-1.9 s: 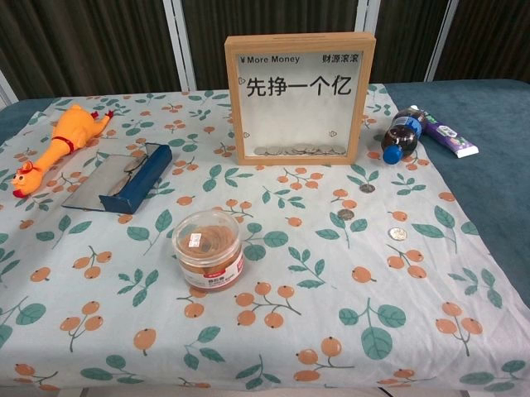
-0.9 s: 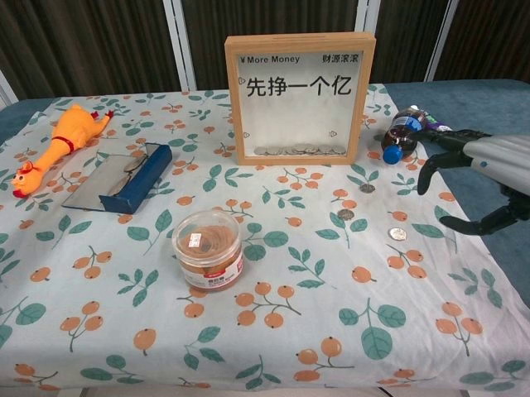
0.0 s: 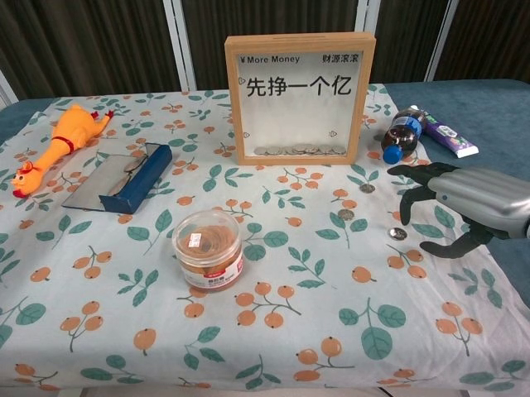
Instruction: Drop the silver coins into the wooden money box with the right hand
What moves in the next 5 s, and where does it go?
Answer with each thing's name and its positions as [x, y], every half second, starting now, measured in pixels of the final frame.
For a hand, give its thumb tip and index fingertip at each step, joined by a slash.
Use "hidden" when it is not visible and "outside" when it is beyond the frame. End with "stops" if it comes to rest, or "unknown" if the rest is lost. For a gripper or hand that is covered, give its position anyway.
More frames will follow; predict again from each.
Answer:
silver coin: [397, 234] [397, 234] [397, 234] [398, 234] [400, 235] [398, 232] [396, 208] [397, 42] hidden [320, 11] [317, 17]
right robot hand: [422, 245]/[405, 222] [415, 246]/[399, 227] [411, 245]/[397, 228] [405, 242]/[394, 230] [400, 239]/[396, 233] [398, 234]/[396, 229] [396, 207]/[393, 205] [399, 37]/[399, 32] outside [323, 10]/[319, 4] [320, 17]/[317, 11]

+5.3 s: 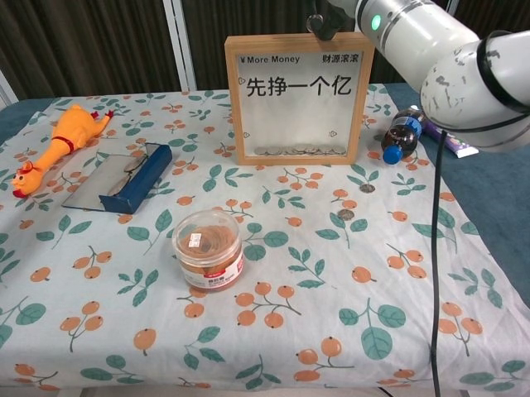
silver coin: [315, 23] [316, 31] [301, 146] [296, 148] stops
right robot hand: [317, 23]/[316, 17] [318, 31]/[316, 24] [317, 25]/[311, 12] [341, 70]/[328, 52] [385, 182]/[372, 170] [374, 212]/[363, 199] [362, 219]/[351, 203] [355, 223]/[344, 209] stops

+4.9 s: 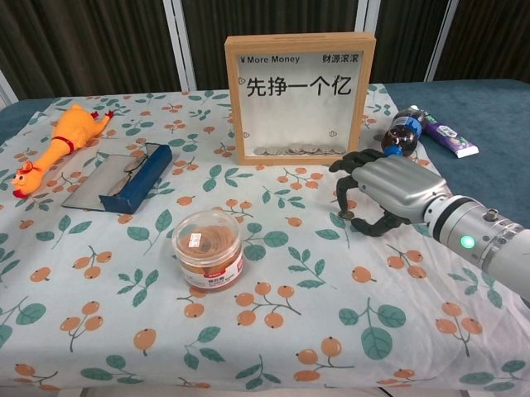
silver coin: [346, 214] [344, 213] [344, 214] [344, 215] [341, 214] [336, 198] [331, 140] [323, 7] hidden [308, 21] [310, 28]
right robot hand: [353, 221]/[344, 212] [349, 219]/[341, 210] [349, 220]/[341, 212] [347, 219]/[340, 213] [342, 217]/[338, 211] [336, 200]/[334, 196] [331, 140]/[330, 136] [325, 6]/[323, 2] outside [312, 22]/[306, 14] [309, 29]/[310, 21]

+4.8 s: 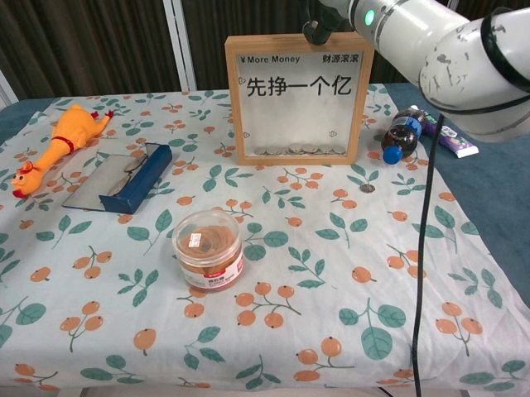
silver coin: [311, 29] [309, 27] [306, 28] [307, 106] [307, 148] stops
right robot hand: [310, 29]/[311, 22] [307, 29]/[308, 20] [305, 30]/[306, 21] [301, 20]/[298, 7] [361, 62]/[348, 45] [401, 152]/[388, 136] [388, 179]/[378, 166] [381, 188]/[371, 176] [376, 192]/[368, 182] stops

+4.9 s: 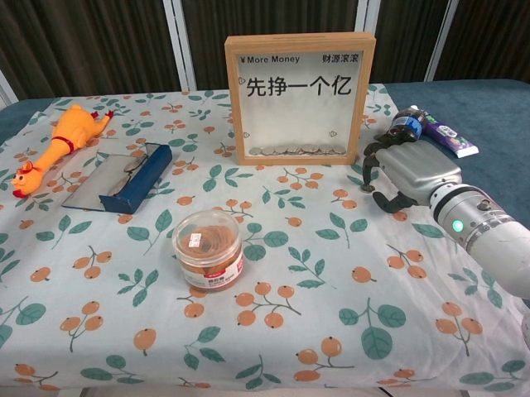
right robot hand: [375, 194]/[367, 184] [373, 193]/[366, 185] [371, 190]/[365, 184] [372, 195]/[364, 183] [371, 193]/[365, 184] [371, 192]/[365, 186] [368, 191]/[362, 187] [366, 190]/[363, 186] [369, 193]/[368, 185] [367, 193]/[370, 187] [370, 184]/[374, 179]

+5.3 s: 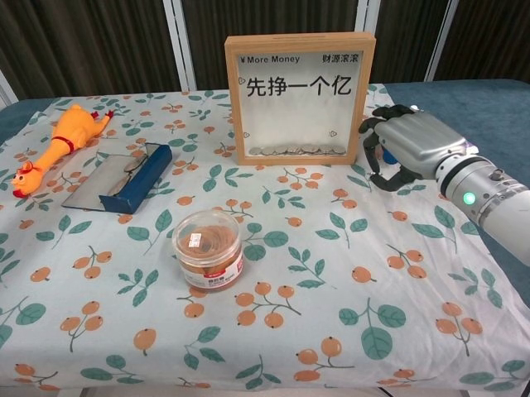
silver coin: [375, 175] [393, 113] [377, 2] hidden [316, 14] [315, 28] [311, 31] [311, 31] [310, 76] [311, 146] [313, 148]
right robot hand: [373, 177]/[377, 172] [391, 116]/[396, 111] [375, 2]/[380, 0] outside [316, 14]/[316, 7] [313, 28]/[316, 22] [309, 31]/[312, 25] [310, 29]/[309, 22] [313, 24]/[305, 17] [314, 24]/[305, 14] outside

